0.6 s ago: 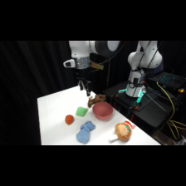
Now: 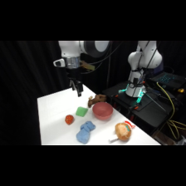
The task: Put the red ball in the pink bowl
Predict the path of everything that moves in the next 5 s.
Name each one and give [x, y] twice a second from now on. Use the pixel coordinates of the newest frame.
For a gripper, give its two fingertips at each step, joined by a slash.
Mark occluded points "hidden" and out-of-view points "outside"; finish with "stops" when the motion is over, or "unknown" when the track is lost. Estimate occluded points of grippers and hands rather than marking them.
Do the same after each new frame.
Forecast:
red ball: [69, 119] [69, 119] [69, 119] [69, 119] [69, 119] [67, 119] [64, 112] [72, 103] [83, 99] [95, 99] [100, 101]
robot gripper: [80, 96]/[73, 90] [71, 102]/[67, 96] [62, 109]/[60, 103] [67, 118]/[66, 114] [70, 122]/[69, 117] [67, 120]/[67, 117] [64, 113]/[63, 110] [72, 103]/[71, 100] [84, 99]/[82, 97] [96, 99]/[93, 97] [102, 102]/[99, 99]

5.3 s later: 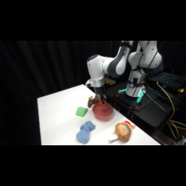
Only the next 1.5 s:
red ball: [102, 103] [103, 110] stops
robot gripper: [104, 103]/[101, 101] [109, 105]/[100, 100] [108, 96]/[98, 92] [108, 89]/[97, 87]

